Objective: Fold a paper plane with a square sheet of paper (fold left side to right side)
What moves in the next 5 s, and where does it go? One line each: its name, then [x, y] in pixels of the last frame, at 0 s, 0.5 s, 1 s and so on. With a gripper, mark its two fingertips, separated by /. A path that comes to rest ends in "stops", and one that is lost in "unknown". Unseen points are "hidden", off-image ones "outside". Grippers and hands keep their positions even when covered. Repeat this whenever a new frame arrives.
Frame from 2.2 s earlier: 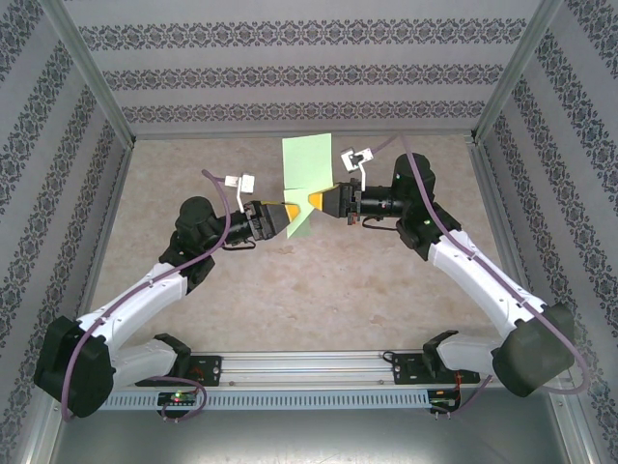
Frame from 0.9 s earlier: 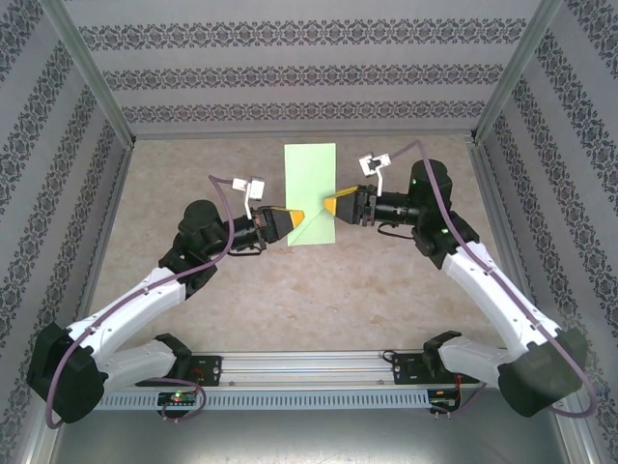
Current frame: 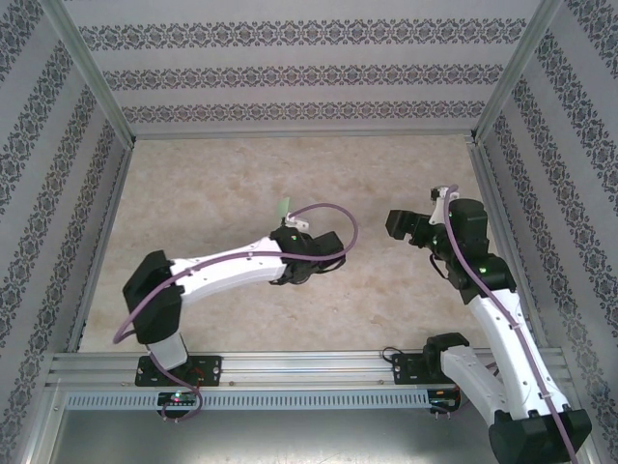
light green paper sheet: [285, 238] [283, 263] [294, 261] [301, 258] stops
robot's left gripper: [277, 254]/[278, 254] [279, 271]/[280, 271] [300, 270]/[301, 270] [309, 267]/[315, 268] [300, 248]/[320, 250] [269, 258]/[289, 252] [275, 263]/[293, 257] [277, 265]/[294, 259] [282, 266]/[296, 260] [287, 264]/[296, 260] [289, 260]/[295, 258]
robot's right gripper: [392, 215]/[424, 220] [396, 220]/[430, 225] [395, 224]/[428, 229] [390, 228]/[422, 232] [366, 232]/[391, 238] [316, 238]/[332, 239] [304, 234]/[320, 235] [304, 235]/[319, 236] [311, 236]/[319, 236] stops

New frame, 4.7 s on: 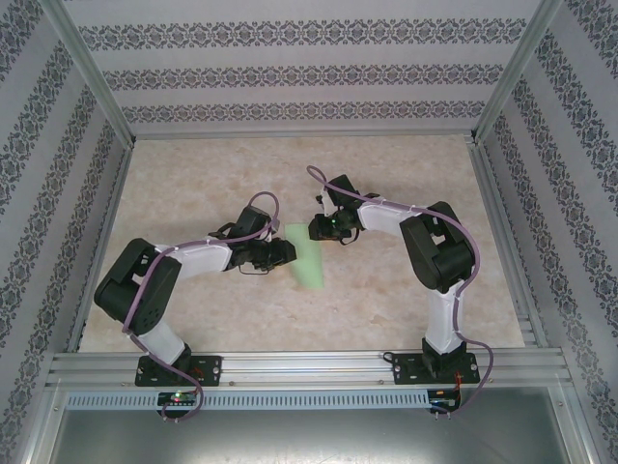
robot's left gripper: [288, 261]/[296, 258] [289, 260]/[295, 258] [291, 257]/[297, 255] [291, 257]/[297, 255] [284, 253]/[293, 249] [297, 232]/[301, 231] [301, 240]/[304, 239] stops
robot's right gripper: [312, 236]/[319, 237] [318, 232]/[335, 232] [304, 280]/[319, 272] [298, 277]/[303, 274] [301, 273]/[301, 273] [302, 276]/[302, 276] [306, 270]/[307, 270] [314, 265]/[315, 265] stops

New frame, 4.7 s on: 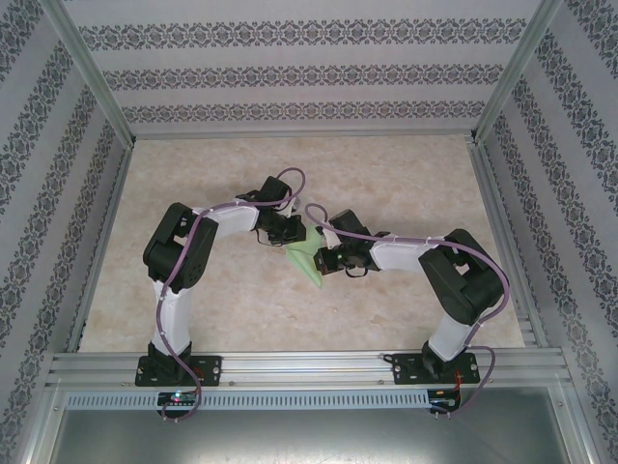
robot's left gripper: [302, 240]/[304, 240] [302, 240]/[305, 240] [302, 240]/[305, 240] [304, 231]/[309, 230] [292, 237]/[294, 237] [307, 245]/[308, 244] [303, 259]/[305, 258] stops
robot's right gripper: [317, 263]/[317, 263] [317, 263]/[318, 263] [317, 263]/[318, 263] [317, 263]/[318, 263] [317, 264]/[317, 264] [317, 264]/[317, 264] [317, 264]/[317, 264] [316, 263]/[317, 263] [322, 251]/[330, 250] [303, 279]/[309, 278] [305, 283]/[311, 283]

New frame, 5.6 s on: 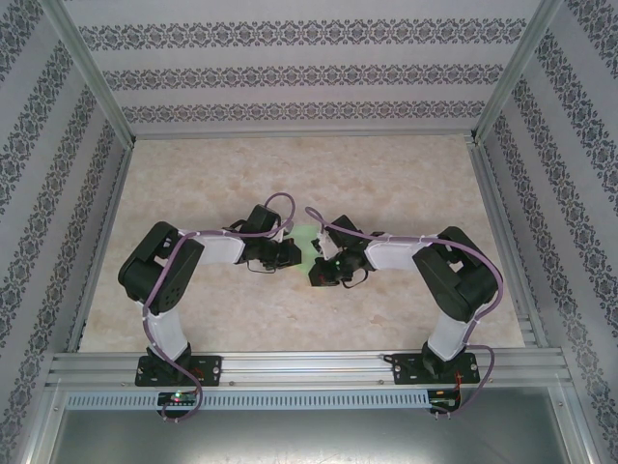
robot's left gripper: [300, 262]/[302, 261] [304, 259]/[306, 259] [309, 270]/[311, 270] [305, 270]/[307, 270] [289, 261]/[291, 261] [274, 249]/[277, 248] [310, 255]/[312, 255] [304, 263]/[306, 263] stops
robot's right gripper: [312, 284]/[312, 284] [312, 284]/[312, 284] [312, 285]/[312, 285] [312, 285]/[312, 285] [312, 285]/[312, 285] [312, 285]/[312, 285] [312, 284]/[312, 285] [314, 284]/[314, 284] [313, 279]/[314, 279] [318, 284]/[318, 284] [334, 290]/[335, 290]

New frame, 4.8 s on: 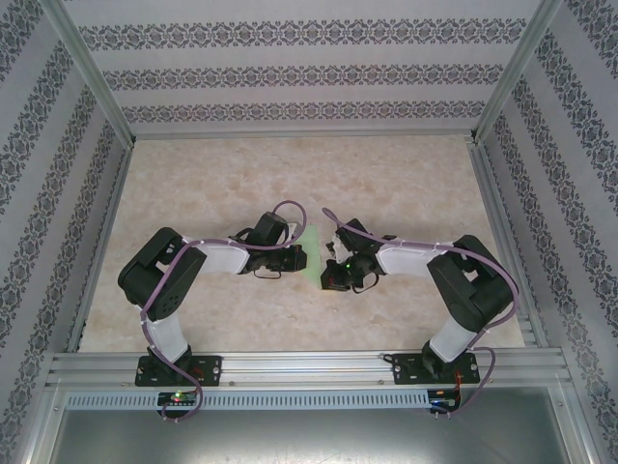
robot's left gripper: [305, 263]/[306, 263] [301, 247]/[311, 247] [272, 263]/[288, 258] [279, 264]/[294, 258] [290, 258]/[300, 254] [294, 253]/[301, 250] [297, 248]/[303, 245] [300, 246]/[304, 244] [300, 247]/[304, 245] [294, 247]/[303, 243] [271, 244]/[286, 235]
robot's right gripper: [324, 288]/[324, 288] [329, 264]/[337, 265] [312, 257]/[320, 257] [317, 257]/[317, 257] [317, 257]/[318, 257] [325, 255]/[337, 252] [311, 277]/[323, 270] [309, 277]/[319, 271] [310, 275]/[316, 272] [312, 272]/[313, 272] [309, 272]/[310, 272]

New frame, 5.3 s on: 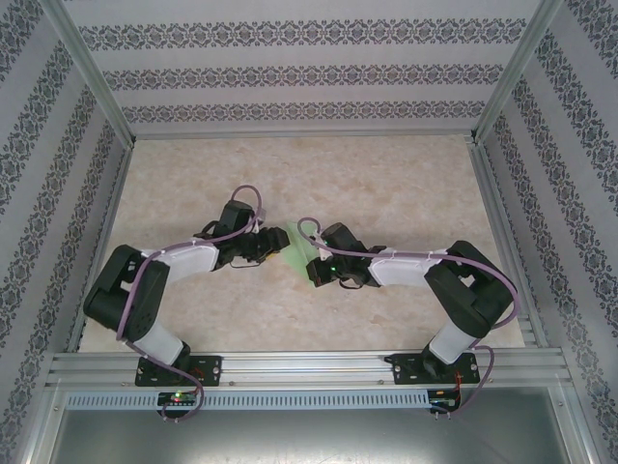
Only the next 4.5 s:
robot's left gripper: [279, 250]/[290, 243] [294, 248]/[304, 242] stops
robot's right gripper: [310, 272]/[310, 272] [309, 273]/[309, 272] [310, 273]/[310, 273] [309, 272]/[311, 272] [314, 254]/[321, 254] [307, 256]/[314, 257] [300, 262]/[307, 262] [303, 260]/[303, 260] [310, 250]/[315, 251] [311, 245]/[315, 248]

